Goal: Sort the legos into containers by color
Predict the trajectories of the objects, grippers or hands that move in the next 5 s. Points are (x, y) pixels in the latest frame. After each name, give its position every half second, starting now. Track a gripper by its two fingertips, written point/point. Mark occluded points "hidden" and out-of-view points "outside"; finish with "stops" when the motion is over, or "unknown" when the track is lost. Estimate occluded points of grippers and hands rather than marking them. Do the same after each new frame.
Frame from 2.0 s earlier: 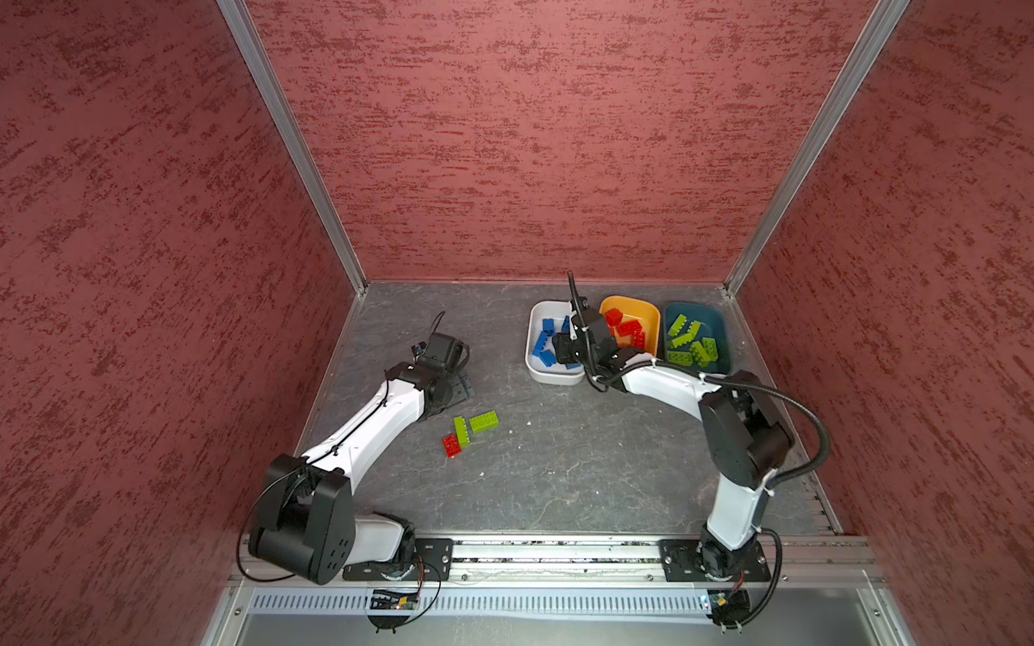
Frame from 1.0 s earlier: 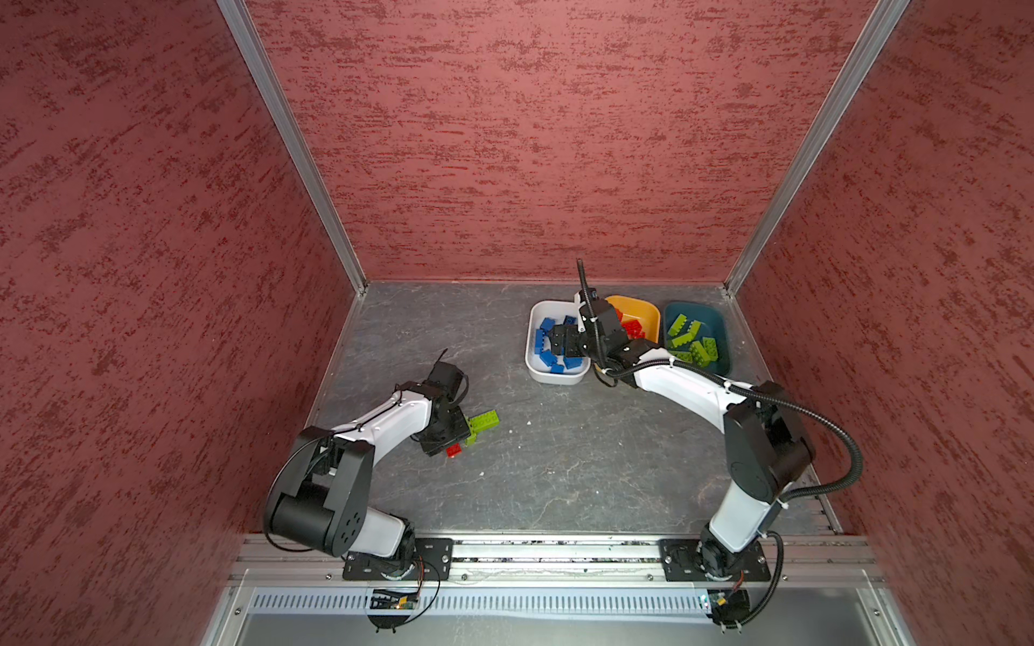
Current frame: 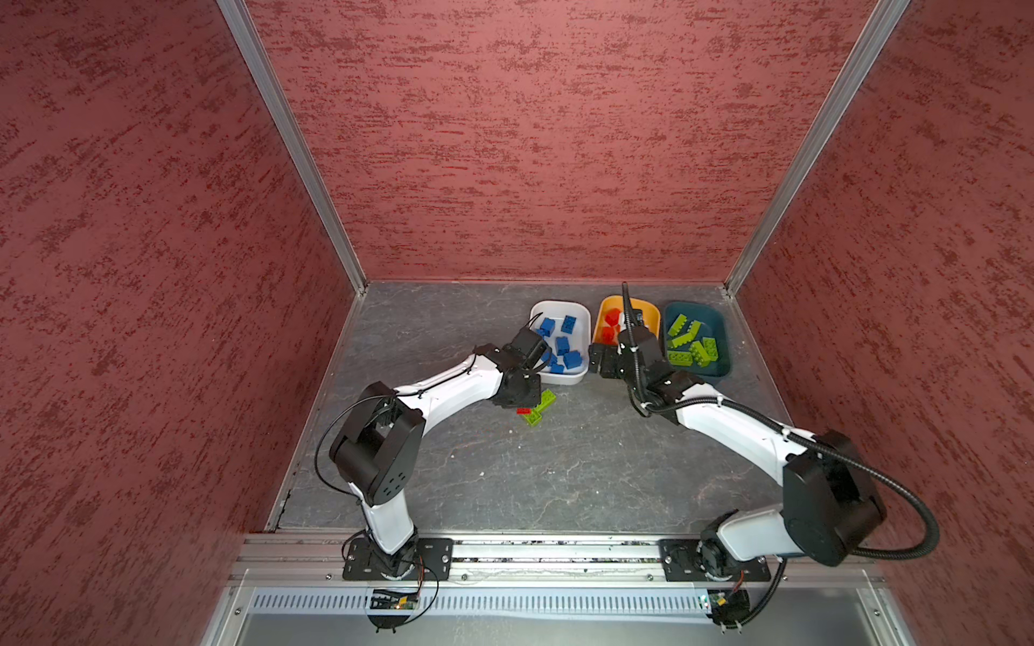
red lego brick: (523, 409) (577, 367) (607, 344) stops
green lego brick: (532, 413) (527, 412) (527, 412) (527, 412) (527, 412) (527, 412) (529, 414) (531, 415) (549, 409) (640, 363) (696, 331)
robot's left gripper: (519, 400)/(532, 400) (578, 357)/(590, 357) (607, 335)/(618, 335) (604, 323)/(632, 322) (553, 316)/(588, 313) (476, 334)/(511, 323) (469, 332)/(504, 320) (469, 333)/(504, 320) (473, 336)/(507, 323) (480, 338)/(515, 327) (485, 372)/(520, 372)
robot's right gripper: (591, 347)/(629, 351) (652, 345)/(687, 365) (660, 346)/(696, 367) (655, 349)/(691, 367) (600, 364)/(634, 368) (529, 426)/(552, 411) (524, 425)/(542, 412) (531, 426)/(541, 418) (556, 429)/(566, 421) (631, 377)/(644, 377) (686, 347)/(698, 351)

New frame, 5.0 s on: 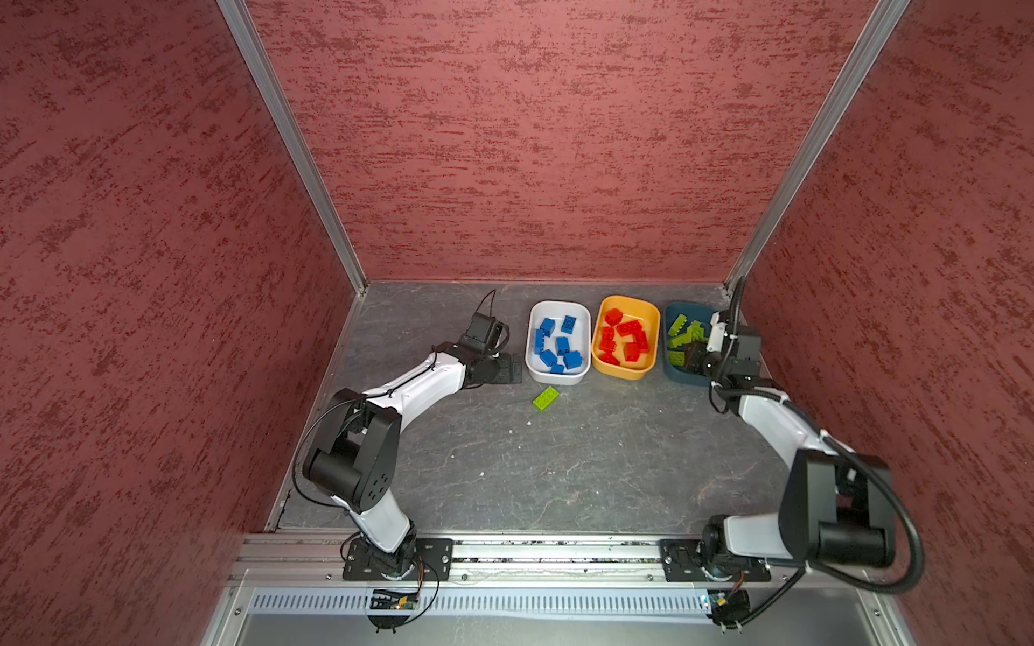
green lego brick: (545, 399) (546, 399) hidden hidden (568, 392) (612, 361) (627, 356) (675, 346) (687, 344) stops
robot's left gripper: (485, 372)/(520, 372) (518, 382)/(548, 393) (533, 393)/(555, 405) (541, 405)/(553, 414) (556, 402)/(566, 409) (602, 363)/(611, 371) (609, 353)/(624, 371) (558, 335)/(590, 360) (496, 328)/(534, 339) (481, 331)/(521, 338) (474, 331)/(514, 335)
robot's right gripper: (686, 347)/(698, 351) (674, 328)/(693, 334) (674, 331)/(706, 344) (694, 330)/(729, 349) (673, 331)/(703, 347) (610, 355)/(628, 362) (615, 350)/(619, 353) (688, 336)/(693, 341) (722, 317)/(730, 321) (710, 319)/(719, 322) (706, 323)/(729, 329)

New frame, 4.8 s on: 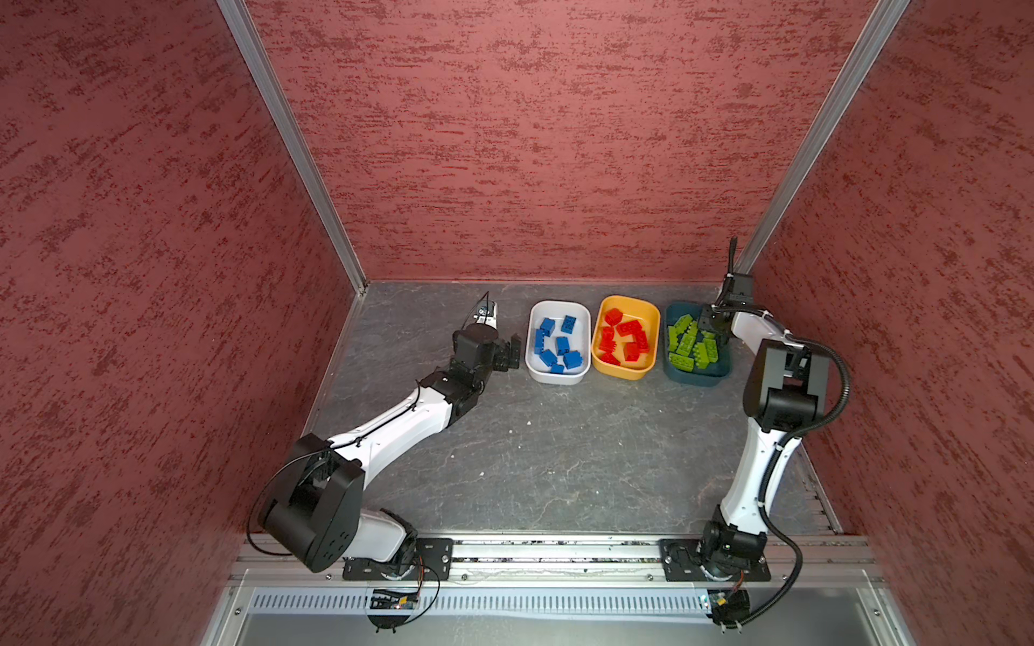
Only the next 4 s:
robot's left gripper: (475, 332)/(515, 336) (463, 329)/(503, 332) (395, 355)/(435, 346) (402, 362)/(440, 358) stops
robot's right gripper: (707, 321)/(725, 325) (704, 318)/(742, 331) (711, 343)/(748, 362) (698, 366)/(734, 381) (695, 362)/(732, 375) (673, 359)/(711, 365) (670, 360)/(708, 364) (670, 360)/(708, 364) (674, 366)/(712, 371)

